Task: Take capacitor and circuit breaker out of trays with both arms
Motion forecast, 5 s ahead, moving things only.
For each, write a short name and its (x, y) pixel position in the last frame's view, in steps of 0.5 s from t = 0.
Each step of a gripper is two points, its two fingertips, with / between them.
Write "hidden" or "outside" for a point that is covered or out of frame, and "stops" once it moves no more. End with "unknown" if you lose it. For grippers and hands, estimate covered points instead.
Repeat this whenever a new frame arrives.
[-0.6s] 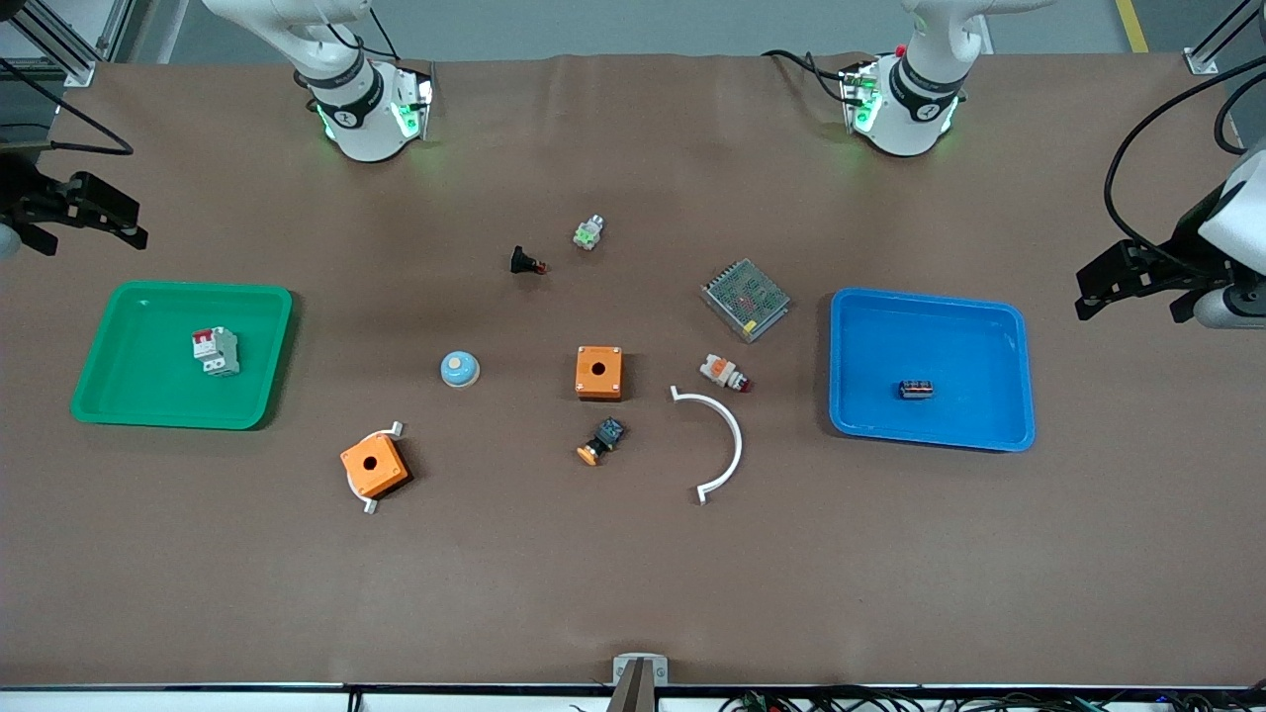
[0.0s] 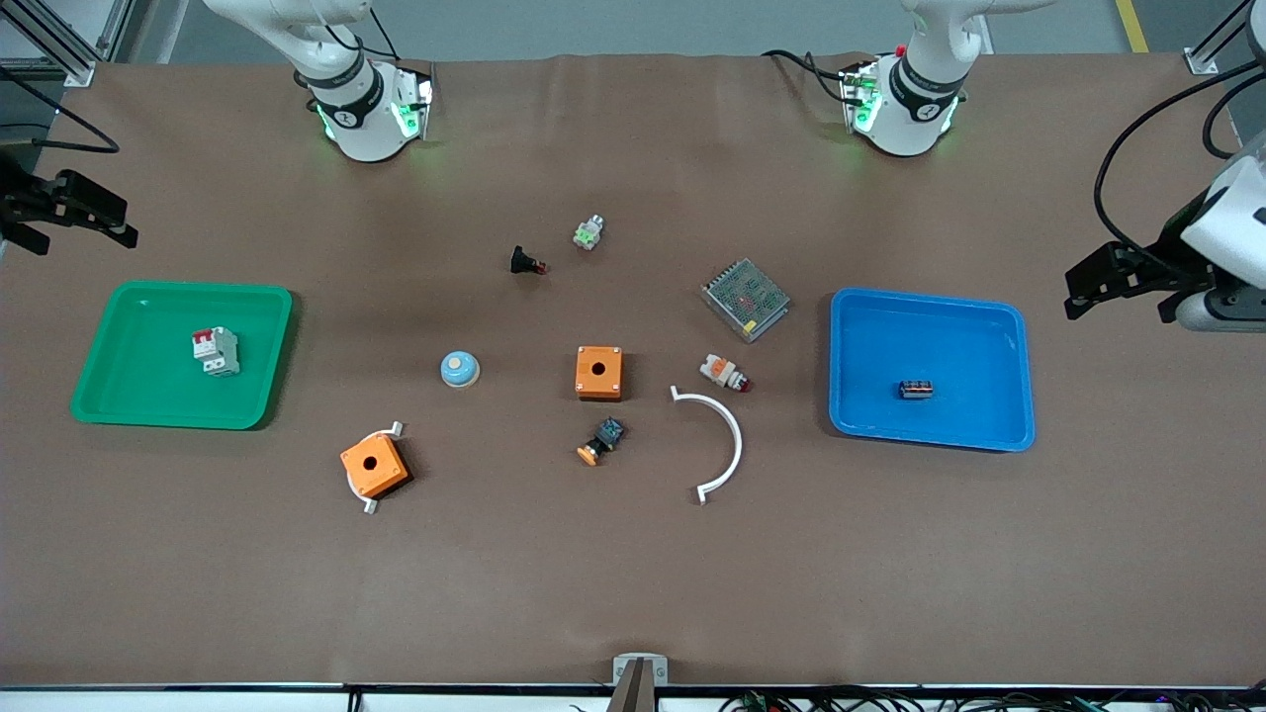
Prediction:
white and red circuit breaker: (216, 350) (216, 350) (216, 350) (216, 350) (216, 350) (209, 351) (178, 354) (229, 358) (373, 362) (478, 370) (507, 373)
small black capacitor: (916, 390) (916, 390) (916, 390) (916, 390) (916, 390) (913, 391) (898, 396) (819, 418) (725, 421) (669, 425) (670, 441)
robot's left gripper: (1070, 314)/(1156, 316) (995, 335)/(1064, 338) (929, 355)/(987, 359) (905, 374)/(958, 378) (895, 384)/(945, 389) (902, 385)/(932, 388) (891, 401)/(919, 405) (818, 430)/(848, 427) (709, 431)/(736, 424) (661, 438)/(687, 432) (659, 448)/(693, 440)
robot's right gripper: (52, 248)/(134, 241) (64, 294)/(141, 290) (117, 349)/(178, 337) (162, 356)/(214, 343) (174, 354)/(222, 341) (197, 350)/(220, 344) (163, 349)/(187, 342) (216, 345)/(245, 339) (371, 357)/(397, 355) (471, 366)/(494, 366) (501, 367)/(522, 370)

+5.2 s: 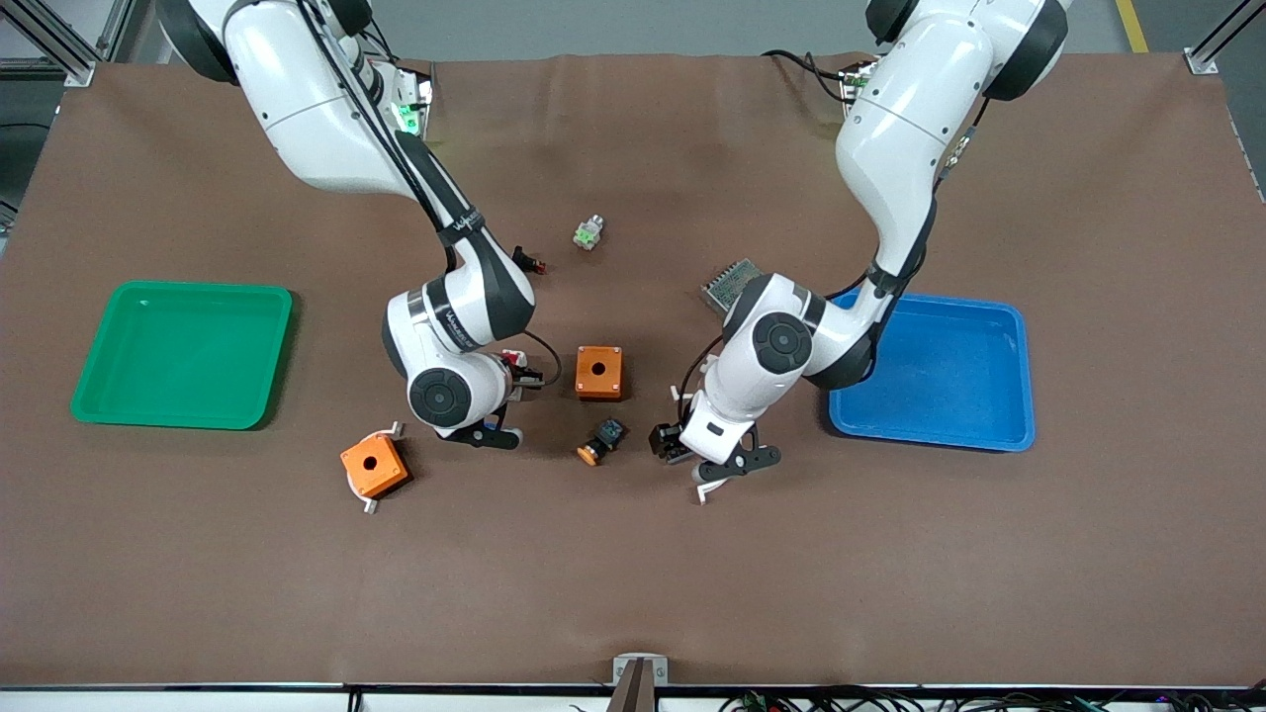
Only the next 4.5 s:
robot's left gripper: (659, 454)/(698, 444) (724, 464)/(779, 448) (837, 448)/(899, 434) (958, 416)/(1030, 405) (1042, 370)/(1125, 363) (1046, 335)/(1127, 330) (1045, 318)/(1127, 315) (1054, 299)/(1141, 304) (1060, 290)/(1148, 296) (1068, 288)/(1159, 294)
robot's right gripper: (501, 368)/(522, 370) (491, 374)/(532, 380) (448, 370)/(504, 379) (292, 350)/(362, 354) (114, 324)/(187, 320) (30, 245)/(110, 239) (41, 227)/(120, 219) (45, 228)/(126, 218) stops

